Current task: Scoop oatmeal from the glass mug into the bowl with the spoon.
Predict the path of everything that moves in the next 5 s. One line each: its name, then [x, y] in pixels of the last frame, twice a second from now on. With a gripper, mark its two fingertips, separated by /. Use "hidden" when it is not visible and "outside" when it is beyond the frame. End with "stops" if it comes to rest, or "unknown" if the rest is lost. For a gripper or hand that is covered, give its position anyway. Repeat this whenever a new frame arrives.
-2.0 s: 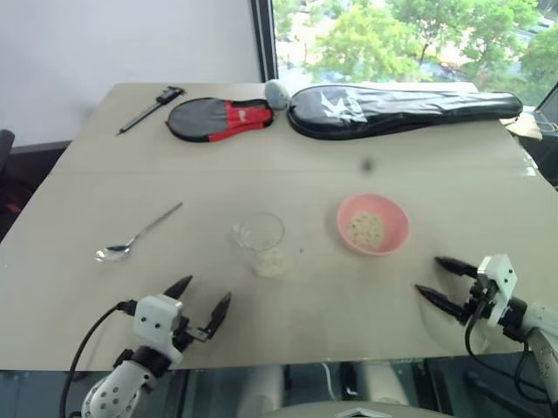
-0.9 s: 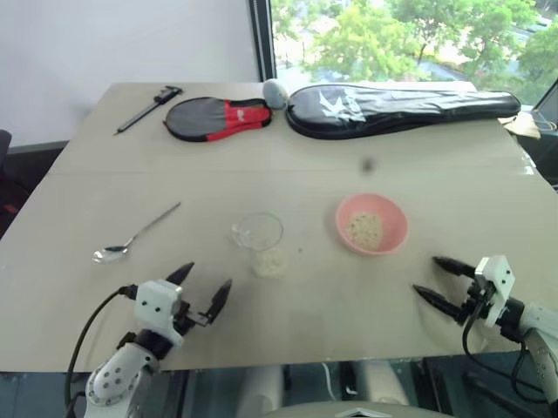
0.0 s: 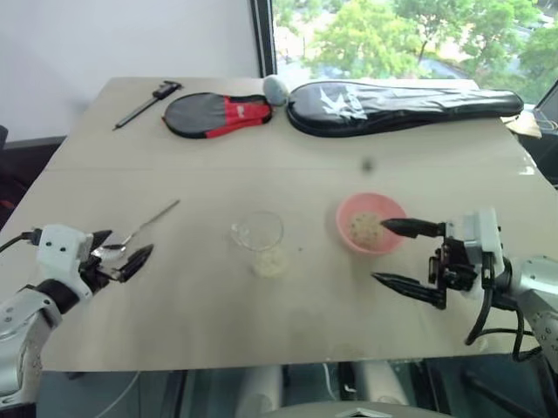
metal spoon: [136, 236] [136, 236] [137, 232] [149, 209] [224, 138] [261, 149] [268, 151] [276, 148] [306, 138] [334, 145] [332, 143]
left gripper: [112, 231]/[153, 245] [120, 227]/[156, 242] [138, 231]/[142, 234] [149, 208]/[153, 211] [218, 140]/[222, 144] [260, 147]/[263, 151] [265, 151]/[268, 155] [255, 152]/[263, 163] [213, 171]/[232, 191] [219, 218]/[233, 238] [234, 209]/[247, 226]
right gripper: [380, 222]/[371, 274] [374, 215]/[365, 266] [376, 212]/[365, 263] [378, 187]/[364, 229] [339, 126]/[316, 140] [294, 111]/[281, 105] [285, 113]/[273, 105] [298, 112]/[293, 108] [336, 104]/[332, 100] [363, 113]/[359, 109] [361, 108]/[357, 104]

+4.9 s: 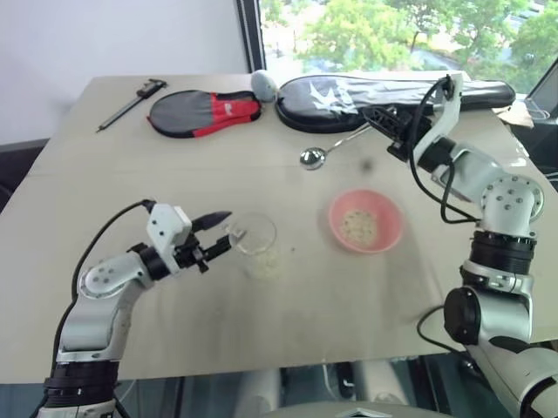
metal spoon: [336, 145] [315, 133] [295, 120] [291, 173] [290, 192] [303, 176] [322, 163] [338, 158] [355, 156] [383, 175] [410, 198]
glass mug: [257, 246] [260, 229] [262, 212] [273, 200] [278, 197] [284, 193] [298, 187] [305, 187] [306, 187] [293, 184] [280, 180]
left gripper: [232, 212]/[247, 231] [241, 196]/[250, 208] [250, 181]/[253, 185] [261, 170]/[263, 175] [266, 166]/[268, 170] [272, 162]/[274, 167] [282, 158]/[285, 163] [288, 157]/[291, 161] [289, 157]/[292, 161] [276, 154]/[279, 158] [262, 151]/[265, 155]
right gripper: [364, 113]/[360, 109] [349, 89]/[345, 84] [334, 65]/[330, 60] [301, 134]/[298, 135] [295, 157]/[292, 159] [320, 138]/[316, 138] [351, 123]/[347, 123] [373, 123]/[370, 124] [396, 126]/[393, 129] [423, 145]/[420, 146] [447, 165]/[445, 165]

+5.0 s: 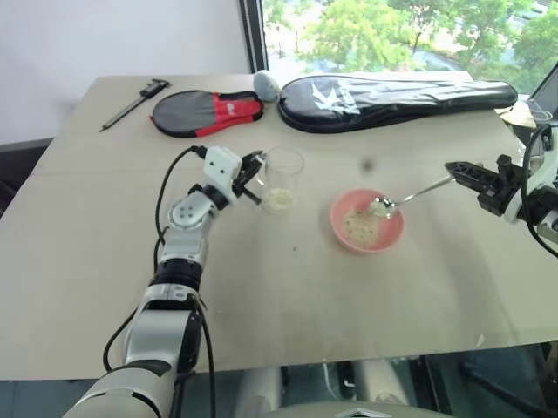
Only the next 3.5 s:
metal spoon: [410, 198] [396, 182] [359, 136] [320, 152] [303, 185] [300, 193] stops
glass mug: [280, 180] [285, 182] [291, 187] [292, 190] stops
left gripper: [262, 151]/[265, 155] [265, 154]/[269, 158] [269, 162]/[273, 166] [270, 166]/[274, 170] [270, 167]/[274, 171] [265, 173]/[272, 179] [248, 193]/[262, 202] [201, 247]/[232, 265]
right gripper: [447, 165]/[445, 165] [420, 142]/[416, 142] [391, 88]/[388, 87] [346, 105]/[341, 103] [343, 101]/[334, 98] [357, 66]/[348, 56] [393, 89]/[381, 85] [447, 248]/[418, 268]

